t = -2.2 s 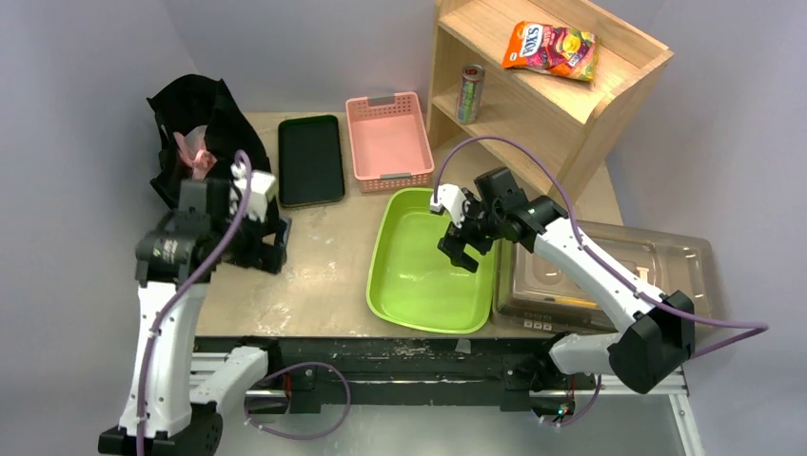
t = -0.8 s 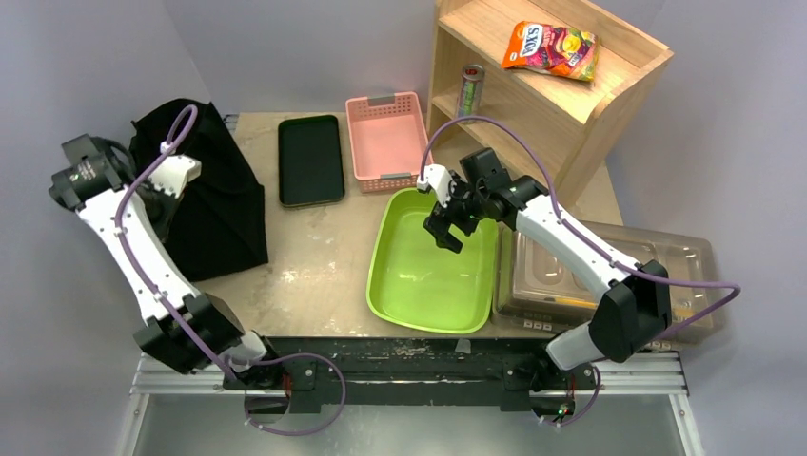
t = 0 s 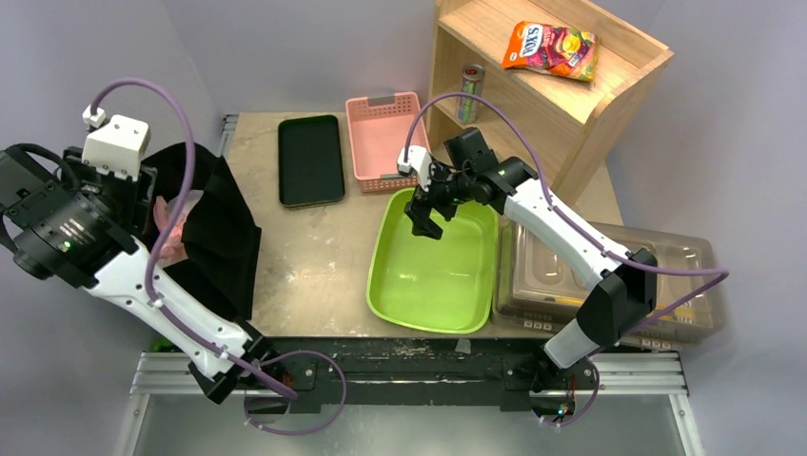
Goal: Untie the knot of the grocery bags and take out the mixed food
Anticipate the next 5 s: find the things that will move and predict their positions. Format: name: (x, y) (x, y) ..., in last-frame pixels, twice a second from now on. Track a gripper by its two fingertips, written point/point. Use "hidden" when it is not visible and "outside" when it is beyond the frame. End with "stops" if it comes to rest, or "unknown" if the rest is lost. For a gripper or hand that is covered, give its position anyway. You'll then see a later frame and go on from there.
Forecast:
pink plastic grocery bag: (184, 232) (188, 230) (189, 226) (187, 222) (167, 203) (174, 142) (233, 95) (319, 188) (321, 249) (311, 251) (309, 262)
robot's left gripper: (106, 192)/(139, 200) (172, 263)/(189, 263) (160, 268)/(204, 265) (167, 255)/(195, 253) (129, 208)/(164, 204) (68, 125)/(113, 119) (205, 66)/(235, 74) (287, 186)/(309, 192) (300, 245)/(319, 256) (293, 252)/(319, 272) (277, 210)/(307, 235)
robot's right gripper: (414, 231)/(426, 197) (413, 231)/(425, 197) (416, 234)/(427, 200) (417, 233)/(429, 199) (416, 234)/(428, 200) (416, 234)/(428, 200) (411, 228)/(426, 196) (412, 232)/(429, 202) (406, 230)/(421, 200) (396, 227)/(409, 197) (367, 237)/(374, 203)

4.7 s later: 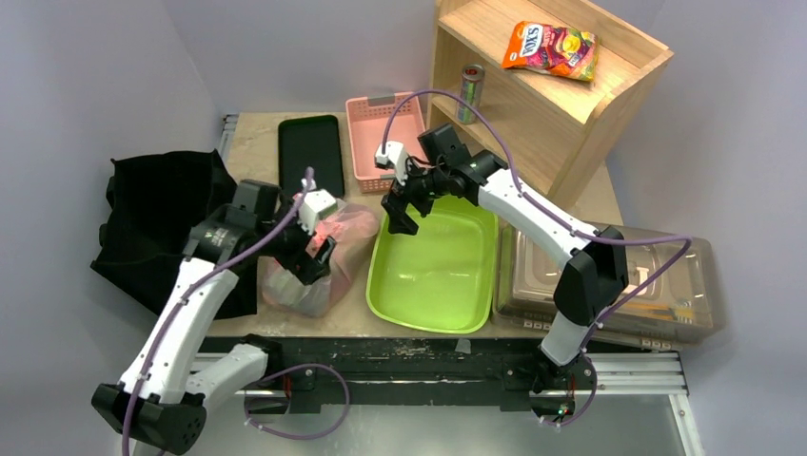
pink plastic grocery bag: (315, 257) (305, 265) (299, 272) (305, 270) (312, 266) (314, 264) (330, 250) (330, 251) (328, 254) (324, 260) (320, 264)
robot's left gripper: (303, 242)/(329, 270) (269, 210)/(297, 227) (259, 226)/(281, 233) (268, 244)/(284, 254) (291, 243)/(299, 260) (302, 252)/(302, 253) (275, 272)/(276, 273) (300, 234)/(316, 252) (320, 252)/(321, 253) (282, 267)/(283, 267) (282, 267)/(283, 268)
robot's right gripper: (389, 230)/(401, 199) (341, 238)/(346, 204) (302, 254)/(304, 224) (331, 246)/(331, 244) (335, 240)/(335, 239) (337, 236)/(337, 234) (360, 217)/(361, 215) (353, 219)/(354, 218) (353, 220)/(354, 219) (365, 220)/(365, 219) (346, 230)/(351, 199)

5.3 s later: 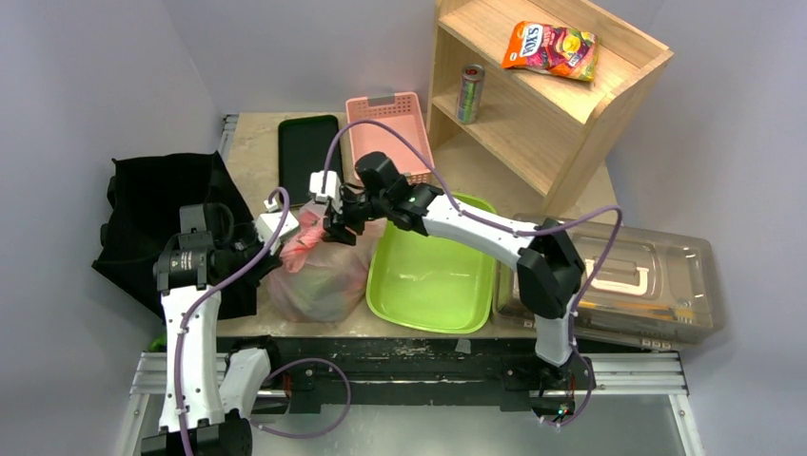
pink plastic grocery bag: (320, 266) (317, 259) (317, 262) (314, 265) (313, 263) (312, 259) (311, 255) (314, 254) (315, 255) (319, 253) (316, 248)
robot's left gripper: (282, 260)/(282, 261) (257, 257)/(258, 258) (275, 218)/(293, 248) (269, 234)/(271, 238) (255, 255)/(257, 258) (272, 241)/(273, 242) (254, 228)/(256, 229) (262, 212)/(289, 233) (291, 210)/(306, 233) (286, 211)/(306, 242) (277, 187)/(287, 203)
robot's right gripper: (325, 237)/(326, 215) (338, 205)/(339, 204) (329, 220)/(329, 218) (333, 218)/(334, 217) (339, 223)/(346, 204) (314, 213)/(318, 198) (336, 190)/(336, 188) stops

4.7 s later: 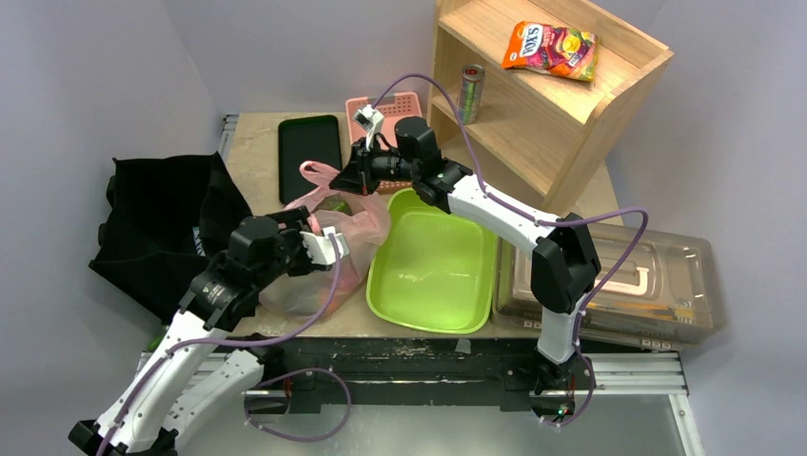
pink plastic grocery bag: (320, 252) (313, 246) (308, 241) (309, 241) (316, 231) (323, 224) (321, 229) (320, 233) (311, 231) (311, 240) (315, 241)
round dark green melon: hidden hidden (317, 210) (314, 212) (319, 205) (322, 200) (320, 204) (319, 207) (310, 205) (295, 221) (297, 220)
robot's left gripper: (298, 211)/(312, 243) (253, 177)/(254, 178) (245, 193)/(246, 194) (249, 196)/(250, 197) (244, 205)/(246, 206) (234, 244)/(234, 245) (259, 247)/(275, 294) (265, 176)/(305, 199) (247, 202)/(248, 202) (270, 223)/(271, 223) (277, 217)/(278, 217)
robot's right gripper: (331, 184)/(332, 184) (334, 180)/(335, 179) (328, 160)/(350, 140) (317, 187)/(336, 159) (334, 135)/(338, 132) (357, 94)/(359, 93) (339, 126)/(340, 125) (332, 131)/(333, 130) (336, 127)/(337, 126) (356, 175)/(370, 153) (317, 234)/(317, 207)

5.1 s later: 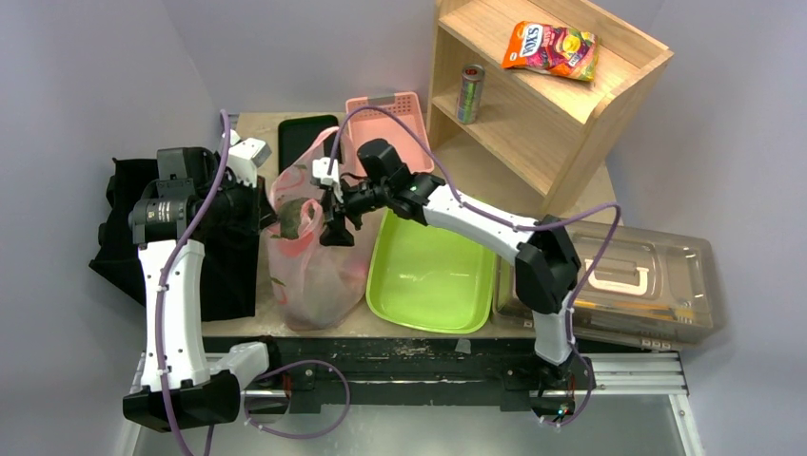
pink plastic grocery bag: (317, 241) (315, 243) (314, 244) (315, 247) (318, 248) (312, 247) (313, 248) (310, 252) (314, 257) stops
robot's left gripper: (279, 216)/(279, 216) (274, 212)/(274, 212) (256, 206)/(257, 206) (247, 177)/(278, 202) (306, 221)/(319, 258) (297, 299)/(297, 300) (293, 309)/(293, 310) (278, 288)/(280, 314) (300, 243)/(309, 262) (282, 295)/(287, 316) (303, 233)/(314, 251)
robot's right gripper: (317, 243)/(316, 214) (326, 268)/(317, 242) (354, 241)/(354, 239) (335, 243)/(331, 222) (328, 250)/(327, 249) (349, 259)/(348, 255) (314, 264)/(313, 242) (368, 285)/(364, 266) (364, 280)/(360, 258) (374, 286)/(371, 264) (369, 255)/(372, 226)

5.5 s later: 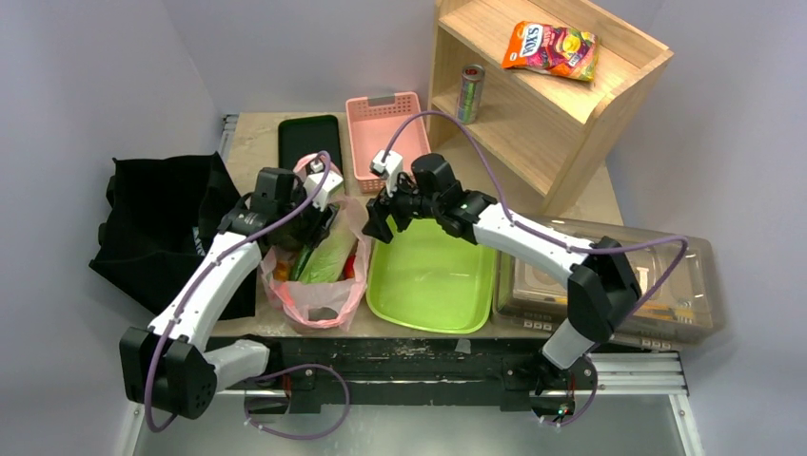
green cucumber: (309, 246) (311, 242) (311, 244) (308, 236) (362, 196) (410, 217) (405, 247) (397, 254) stops
pale green napa cabbage: (329, 253) (330, 251) (330, 250) (329, 249) (329, 249) (329, 249) (329, 249) (329, 249) (326, 245) (322, 237) (318, 231)
robot's left gripper: (314, 221)/(328, 233) (320, 220)/(335, 230) (324, 229)/(327, 231) (317, 230)/(320, 234) (350, 147)/(355, 151) (424, 191)/(429, 192) (395, 194)/(419, 205) (317, 232)/(332, 241) (319, 237)/(341, 251) (330, 241)/(338, 246) (303, 238)/(316, 247)
robot's right gripper: (363, 230)/(379, 207) (357, 222)/(362, 216) (357, 216)/(358, 215) (349, 216)/(363, 199) (371, 172)/(396, 146) (445, 151)/(483, 137) (430, 171)/(464, 155) (372, 199)/(395, 179) (350, 211)/(359, 204) (352, 207)/(353, 206) (351, 201)/(352, 201)

